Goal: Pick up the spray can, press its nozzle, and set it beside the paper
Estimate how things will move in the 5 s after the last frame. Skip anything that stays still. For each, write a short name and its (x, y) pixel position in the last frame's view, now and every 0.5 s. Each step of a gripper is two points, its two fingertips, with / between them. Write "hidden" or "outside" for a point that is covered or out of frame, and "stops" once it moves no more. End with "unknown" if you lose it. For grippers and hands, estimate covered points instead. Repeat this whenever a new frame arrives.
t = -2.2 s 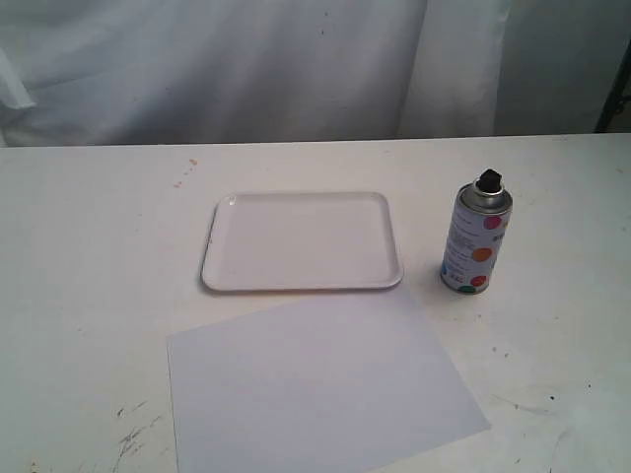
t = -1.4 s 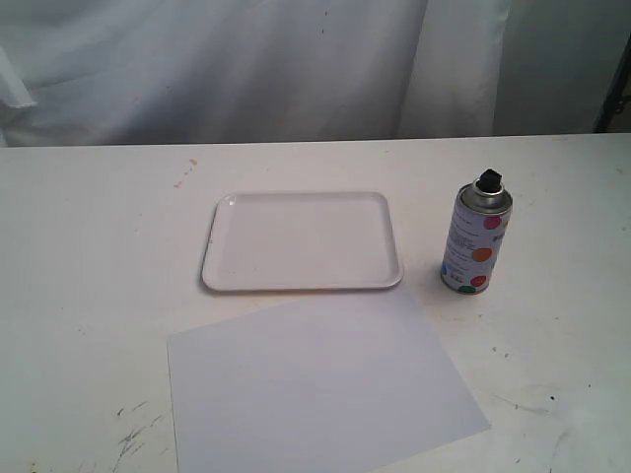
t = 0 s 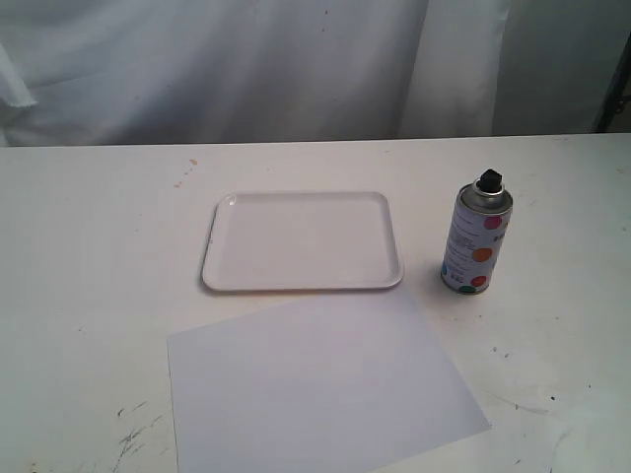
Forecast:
spray can with coloured dots: (476, 236) (476, 236) (476, 236) (476, 236) (476, 236) (476, 236) (476, 236) (476, 236) (475, 234) (471, 224) (467, 213)
robot's right gripper: outside outside (615, 252)/(615, 252) (582, 272)/(582, 272) (477, 284)/(497, 276) (450, 246)/(504, 225) (433, 261)/(488, 237) (421, 247)/(474, 226) (409, 240)/(458, 219) (415, 234)/(454, 218) (401, 221)/(442, 197)

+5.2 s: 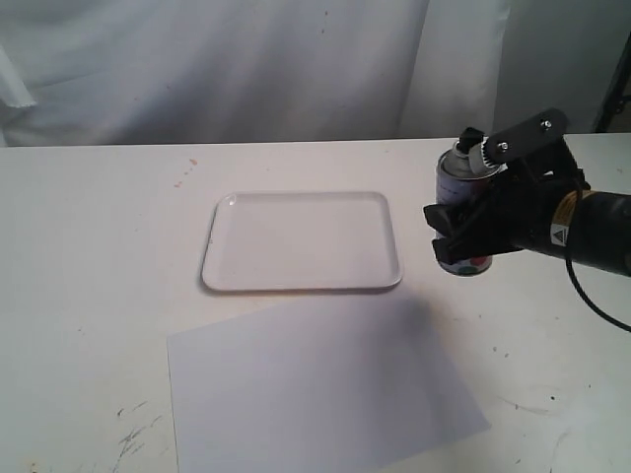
spray can with coloured dots: (465, 209) (440, 256) (427, 252) (421, 269) (428, 280) (424, 297) (400, 319) (404, 297) (378, 313) (386, 324) (385, 341)
robot's left gripper: outside outside outside outside outside outside outside outside (52, 272)/(52, 272) (125, 259)/(125, 259) (189, 280)/(189, 280)
robot's right gripper: (395, 219)/(438, 191) (373, 278)/(418, 233) (356, 281)/(406, 237) (349, 305)/(400, 257) (361, 314)/(409, 264) (360, 335)/(402, 281) (343, 363)/(376, 297) (348, 335)/(376, 270) (325, 355)/(338, 285) (346, 359)/(351, 292) (346, 384)/(346, 314)

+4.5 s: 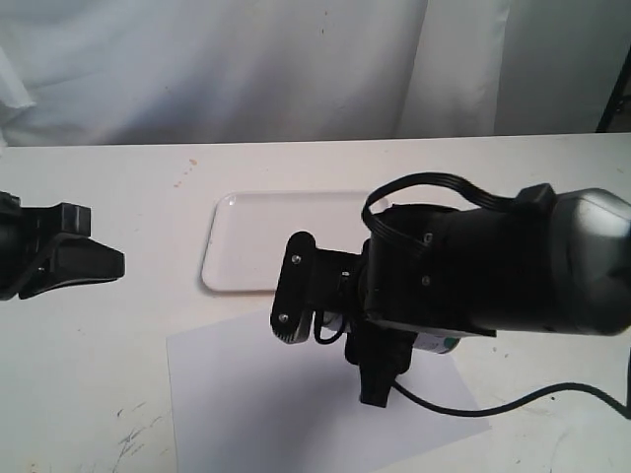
spray can with coloured dots: (386, 324) (385, 341) (376, 342) (371, 348) (373, 353) (375, 355) (377, 357) (379, 356) (379, 353) (386, 347) (402, 319)
robot's left gripper: (125, 259)/(125, 259) (189, 280)/(189, 280) (254, 293)/(254, 293) (265, 303)/(265, 303) (278, 315)/(278, 315) (279, 312)/(279, 312) (291, 321)/(291, 321) (290, 321)/(290, 321) (288, 324)/(288, 324) (234, 277)/(234, 277) (120, 225)/(120, 225)
robot's right gripper: (346, 359)/(351, 292) (346, 384)/(346, 314) (334, 387)/(335, 317) (327, 395)/(332, 325) (330, 402)/(337, 333) (332, 405)/(340, 335) (333, 409)/(341, 339) (333, 409)/(341, 339) (334, 409)/(342, 339) (342, 402)/(357, 333) (342, 363)/(370, 299)

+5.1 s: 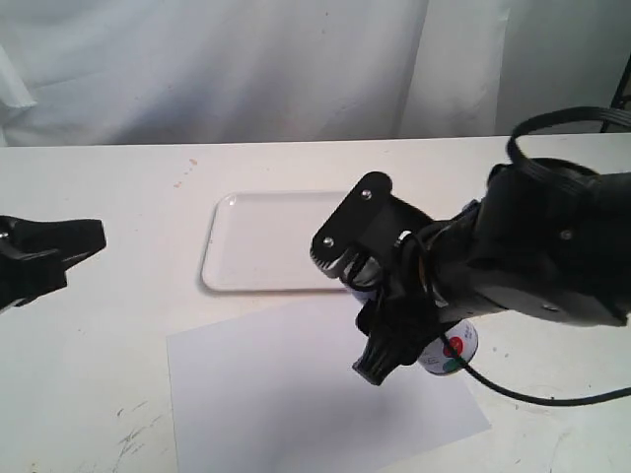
spray can with coloured dots: (406, 307) (418, 270) (447, 223) (430, 183) (395, 163) (362, 164) (331, 181) (315, 192) (317, 194) (317, 194) (310, 198)
robot's left gripper: (103, 224)/(103, 224) (14, 229)/(14, 229) outside outside outside stops
robot's right gripper: (347, 349)/(380, 288) (350, 302)/(400, 257) (367, 240)/(421, 215) (382, 165)/(437, 148) (331, 154)/(378, 139) (265, 173)/(306, 153) (246, 204)/(284, 184) (250, 209)/(287, 188) (241, 205)/(289, 183) (246, 186)/(300, 165) (223, 176)/(282, 152)

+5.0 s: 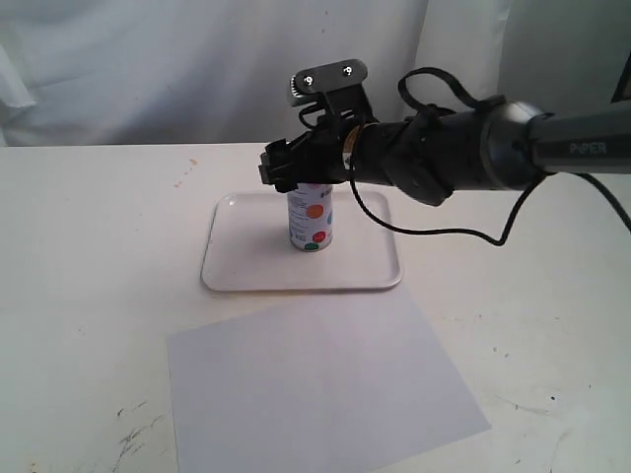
robot's right gripper: (223, 176)/(282, 152) (258, 90)/(311, 75) (364, 113)/(364, 113) (466, 141)/(466, 141) (506, 167)/(506, 167) outside outside outside outside outside outside

